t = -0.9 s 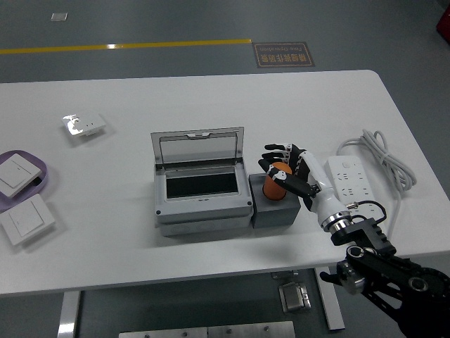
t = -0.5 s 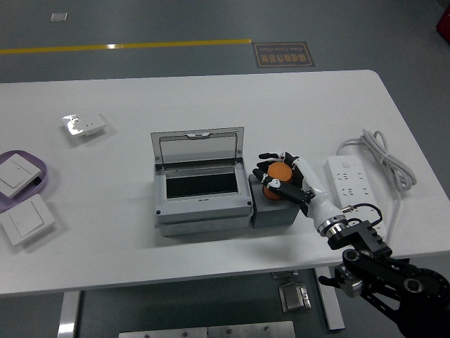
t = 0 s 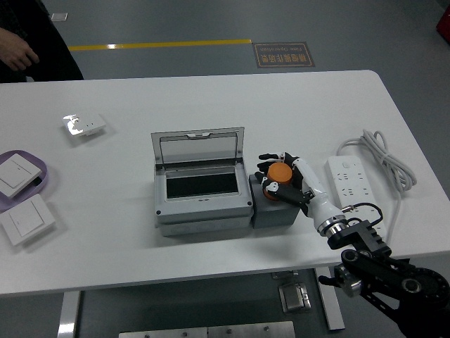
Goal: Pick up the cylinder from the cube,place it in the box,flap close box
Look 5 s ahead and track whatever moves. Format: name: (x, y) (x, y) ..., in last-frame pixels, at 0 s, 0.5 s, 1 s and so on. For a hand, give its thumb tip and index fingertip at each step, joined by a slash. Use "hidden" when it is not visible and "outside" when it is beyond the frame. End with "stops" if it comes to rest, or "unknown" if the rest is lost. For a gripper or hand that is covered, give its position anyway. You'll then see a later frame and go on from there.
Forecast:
orange cylinder: (277, 181) (277, 177) (265, 168) (225, 161) (206, 169) (208, 172) (205, 173) hidden hidden hidden hidden
white and black robot hand: (256, 173)/(259, 157) (261, 169)/(263, 154) (251, 161)/(249, 147) (206, 164)/(199, 153) (190, 180)/(183, 164) (194, 183)/(186, 167) (185, 179)/(181, 165) (181, 196)/(178, 170) (159, 163)/(162, 120) (196, 142)/(201, 107) (198, 158)/(205, 125)
human hand on the left: (38, 61)/(25, 69) (86, 73)/(78, 86) (120, 75)/(116, 94) (131, 67)/(124, 90) (135, 67)/(124, 90) (136, 72)/(124, 93) (158, 103)/(145, 134) (168, 132)/(152, 167) stops
human hand on the right: outside outside (171, 67)/(175, 72) (208, 102)/(222, 113) (224, 129)/(245, 146) (225, 134)/(245, 155) (229, 131)/(245, 158) (223, 130)/(243, 158) stops

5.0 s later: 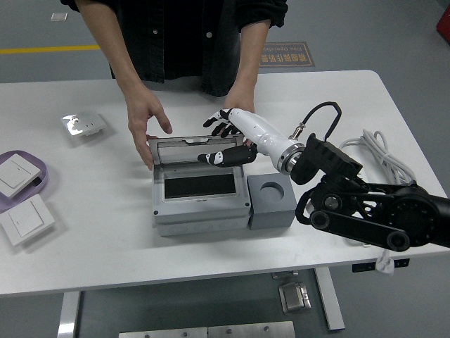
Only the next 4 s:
transparent box lid: (197, 151) (200, 180) stops
white and black robot hand: (198, 158)/(205, 125) (195, 190)/(201, 161) (232, 141)/(239, 121) (321, 88)/(328, 77) (400, 62)/(406, 56) (424, 56)/(430, 51) (424, 58)/(431, 51) (426, 59)/(439, 48) (432, 57)/(442, 49)
human hand on the left: (170, 132)/(152, 168) (165, 140)/(139, 173) (131, 92)/(129, 104) outside outside outside outside outside outside
human hand on the right: (224, 130)/(245, 158) (223, 137)/(250, 154) (240, 87)/(249, 92) outside outside outside outside outside outside

